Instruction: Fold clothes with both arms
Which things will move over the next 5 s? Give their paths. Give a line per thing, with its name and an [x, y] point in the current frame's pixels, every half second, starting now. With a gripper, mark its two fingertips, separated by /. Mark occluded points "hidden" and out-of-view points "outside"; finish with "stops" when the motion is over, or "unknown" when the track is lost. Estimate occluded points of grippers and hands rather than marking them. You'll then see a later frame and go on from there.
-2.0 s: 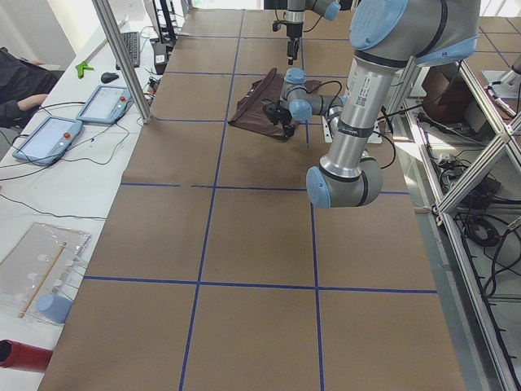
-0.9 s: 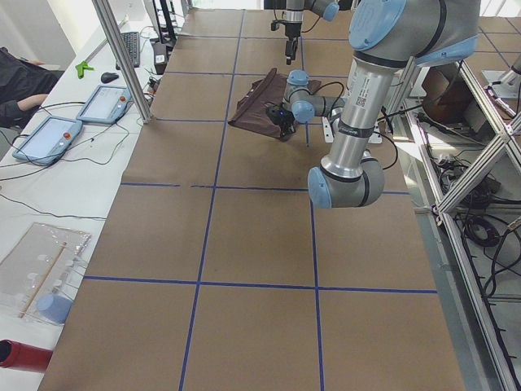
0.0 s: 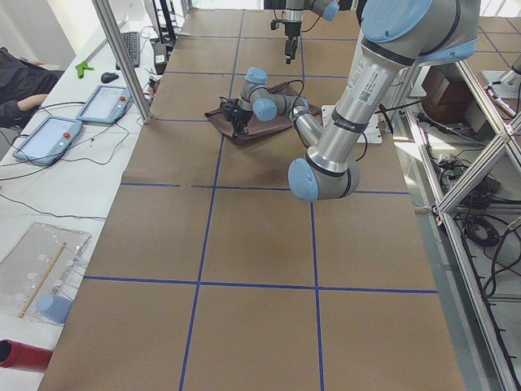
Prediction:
brown cloth: [258, 115] [250, 118] [243, 121] [236, 123] stops
robot's left gripper: [235, 138]/[234, 138] [203, 139]/[203, 139] [187, 133]/[187, 133] [181, 136]/[182, 127] [186, 128]/[187, 113] [197, 118]/[196, 103] [207, 122]/[207, 106] [210, 123]/[210, 107] stops
robot's right gripper: [288, 65]/[292, 61] [288, 66]/[292, 61] [287, 67]/[291, 63] [281, 69]/[285, 65] [271, 78]/[275, 72] [270, 83]/[273, 75] [275, 97]/[276, 87] [276, 108]/[278, 96] [280, 109]/[280, 96] [280, 108]/[280, 94] [279, 106]/[279, 92]

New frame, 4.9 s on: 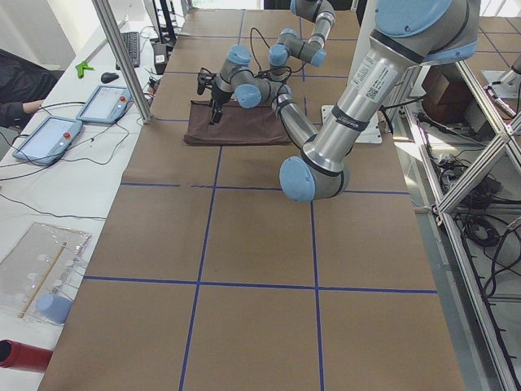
robot's left gripper: [211, 124]/[211, 108] [211, 124]/[211, 108] [212, 124]/[212, 108] [232, 130]/[231, 114] [268, 139]/[262, 125] [283, 144]/[276, 132] [289, 145]/[281, 133] [290, 144]/[283, 135] [287, 140]/[287, 139] stops
robot's right gripper: [279, 106]/[279, 93] [275, 100]/[275, 87] [273, 87]/[272, 74] [262, 83]/[261, 73] [260, 81]/[259, 73] [260, 80]/[259, 72] [260, 79]/[259, 71] [260, 79]/[259, 71] [260, 79]/[259, 71] [261, 80]/[263, 73] [268, 87]/[275, 80]

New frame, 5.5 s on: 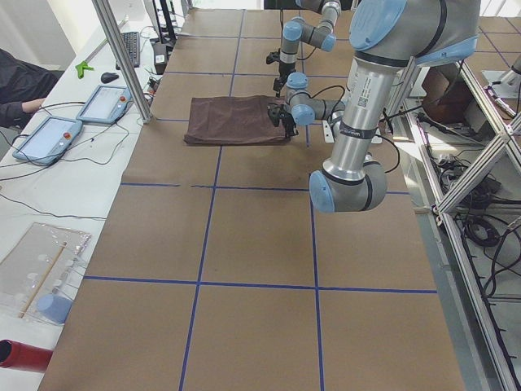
robot's right gripper: [278, 98]/[288, 91] [280, 104]/[290, 97] [278, 106]/[289, 99] [279, 107]/[289, 99] [280, 107]/[290, 99] [280, 108]/[289, 100] [281, 108]/[289, 101] [280, 108]/[288, 101] [281, 107]/[286, 103] stops

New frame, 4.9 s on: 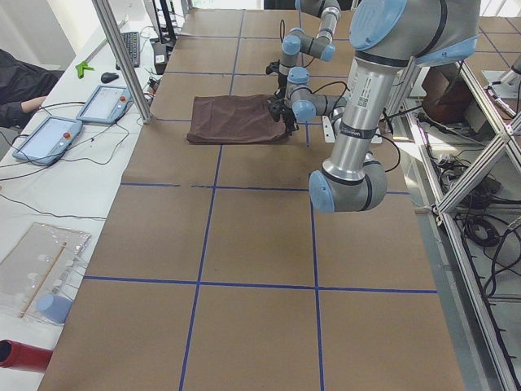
brown cloth: [239, 119] [250, 121] [258, 121] [252, 122] [245, 123] [241, 124] [237, 125] stops
robot's left gripper: [288, 133]/[287, 132] [299, 119]/[299, 118] [307, 115]/[307, 115] [283, 114]/[283, 113] [259, 119]/[259, 119] [234, 126]/[234, 126] [191, 150]/[190, 142] [182, 155]/[182, 139] [183, 181]/[190, 163] [168, 238]/[187, 219] [182, 259]/[203, 238]
robot's right gripper: [282, 105]/[282, 104] [289, 96]/[289, 96] [294, 92]/[294, 92] [267, 89]/[267, 88] [247, 94]/[247, 93] [234, 101]/[235, 101] [204, 100]/[213, 95] [197, 83]/[207, 77] [212, 41]/[216, 34] [238, 16]/[238, 9] [246, 11]/[246, 5]

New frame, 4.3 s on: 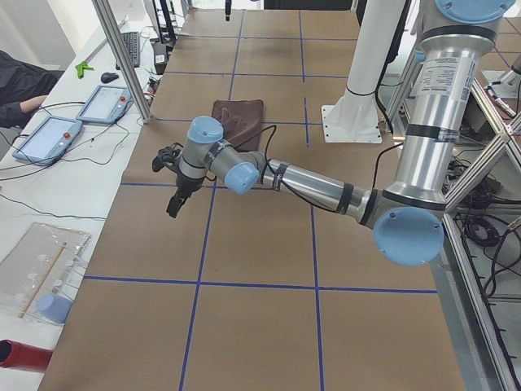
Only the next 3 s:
robot's left gripper: [173, 216]/[187, 198] [178, 257]/[198, 236] [193, 274]/[213, 251] [215, 285]/[229, 259] [225, 280]/[235, 252] stops
robot's right gripper: [228, 22]/[229, 16] [246, 12]/[246, 6] [248, 12]/[247, 6] [253, 11]/[253, 6] [257, 9]/[257, 4] [258, 7]/[259, 1] [259, 7]/[260, 0]

